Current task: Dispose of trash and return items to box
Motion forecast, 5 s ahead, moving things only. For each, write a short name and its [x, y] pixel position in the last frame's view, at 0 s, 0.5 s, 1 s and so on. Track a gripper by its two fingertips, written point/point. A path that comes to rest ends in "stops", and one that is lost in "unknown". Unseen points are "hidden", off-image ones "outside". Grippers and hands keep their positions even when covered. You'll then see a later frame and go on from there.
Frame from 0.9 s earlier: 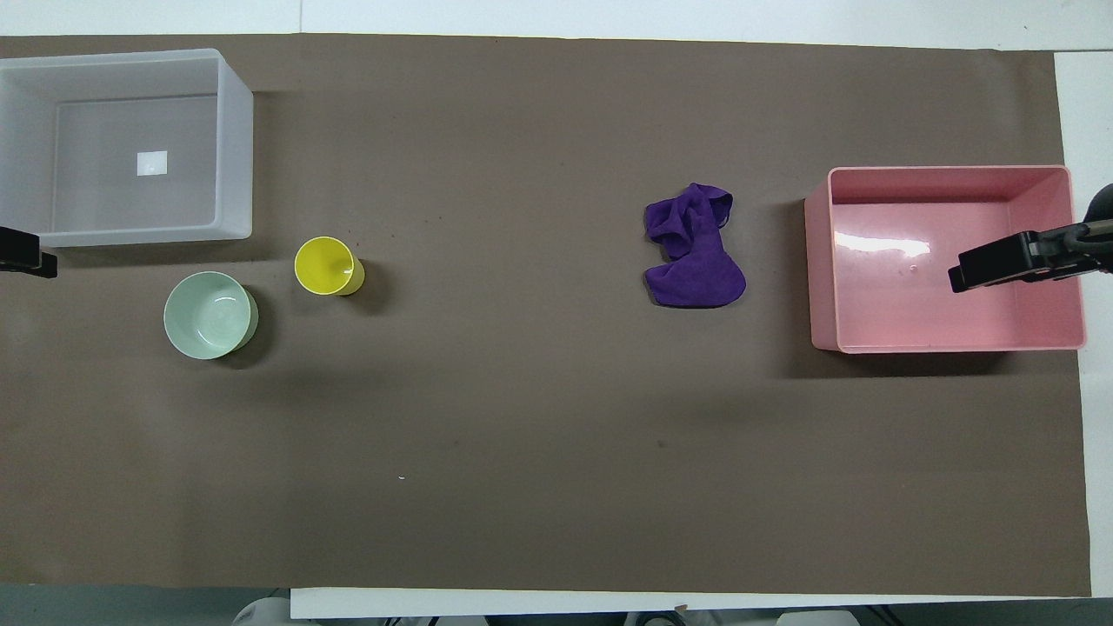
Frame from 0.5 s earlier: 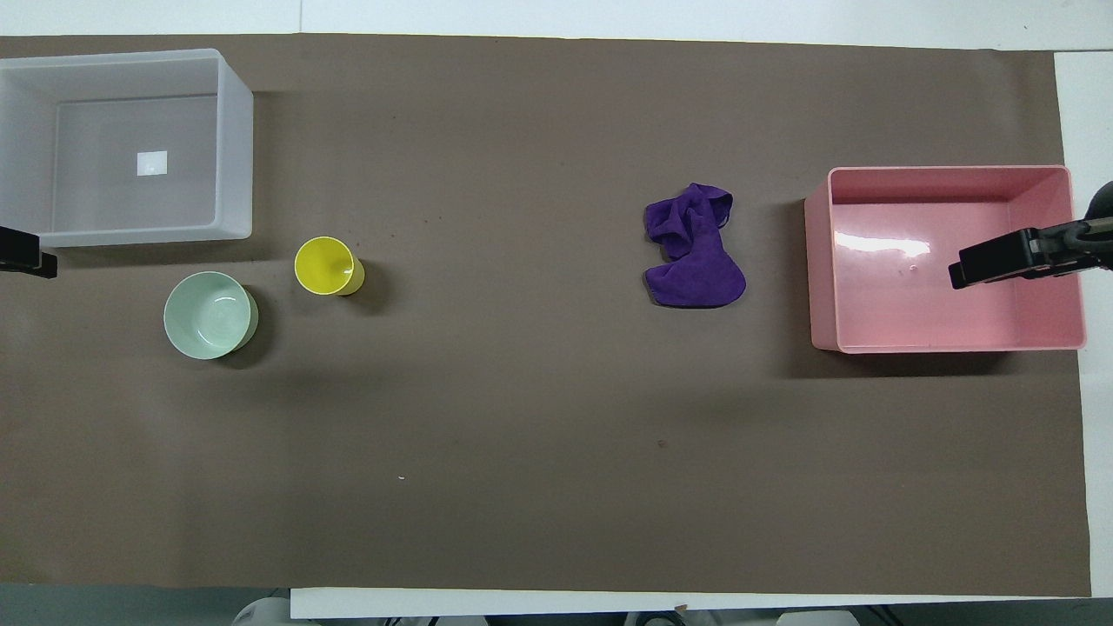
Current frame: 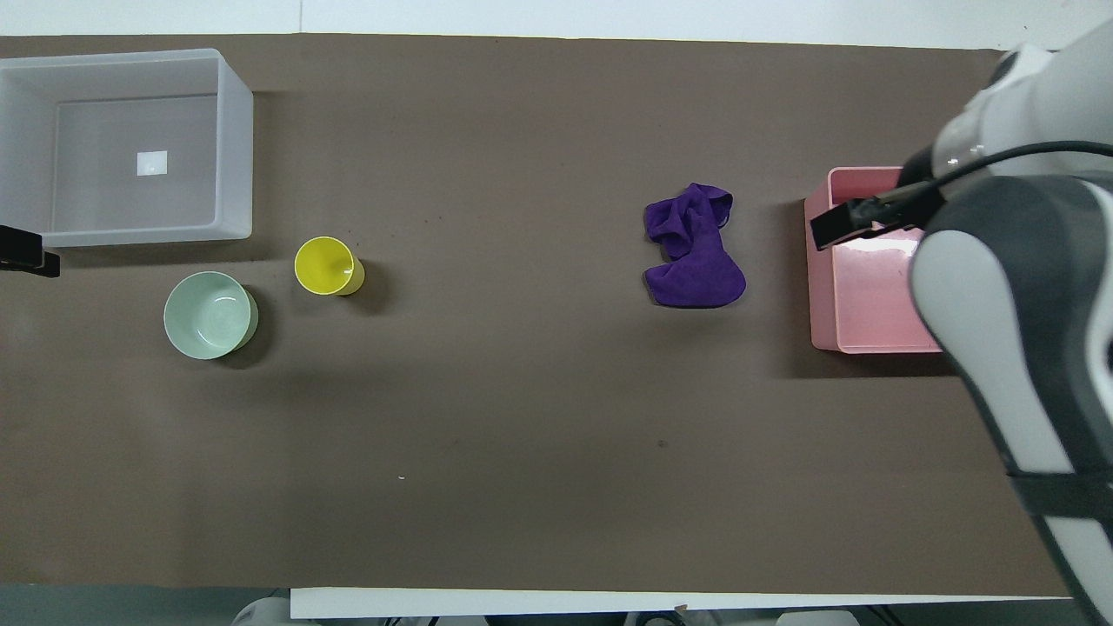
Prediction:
pale green bowl: [210, 315] [210, 315] [210, 315] [209, 320] [226, 327] [221, 319] [117, 234] [116, 141] [157, 152] stops
purple cloth: [694, 249] [694, 249] [695, 248] [706, 240] [792, 219] [940, 244] [898, 277] [879, 282] stops
robot's left gripper: [46, 265]/outside [166, 300]/[85, 310] [198, 325]/[132, 339] [221, 343]/[165, 357] [200, 334]/[192, 335] [187, 329]/[184, 329] [77, 252]/[74, 253] [71, 151]/[68, 153] [121, 161]/[109, 166] [121, 141]/[54, 164] [274, 205]/[204, 224]
robot's right gripper: [903, 222]/[823, 240] [746, 199]/[685, 220] [715, 230]/[671, 245] [703, 223]/[699, 224] [797, 201]/[792, 202] [943, 226]/[938, 226] [901, 264]/[897, 264] [918, 251]/[876, 255] [968, 236]/[895, 244] [1034, 279]/[948, 290] [1041, 297]/[952, 310]

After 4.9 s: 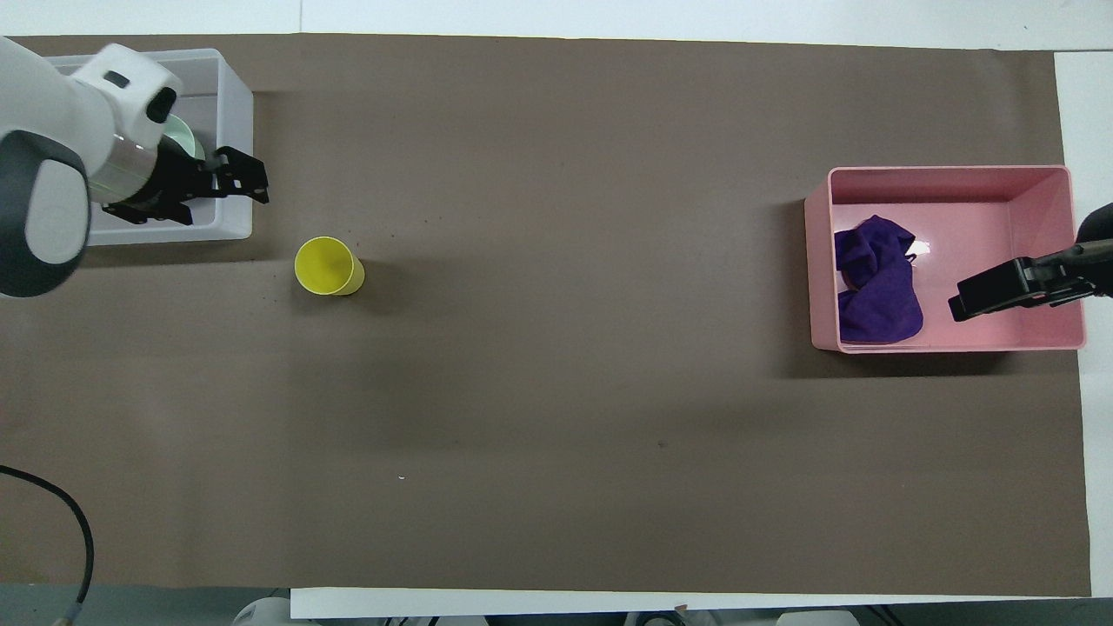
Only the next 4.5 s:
yellow cup: [329, 268] [329, 268] [326, 266] [323, 264] [306, 231] [195, 162] [94, 117] [128, 135] [139, 141] [135, 141]
robot's left gripper: [255, 192]/[185, 212] [307, 251]/[244, 268] [310, 268]/[276, 278] [296, 269]/[294, 270] [286, 245]/[283, 245] [152, 160]/[149, 161] [48, 128]/[46, 129] [93, 143]/[90, 144] [124, 145]/[89, 165] [100, 182]/[21, 214]

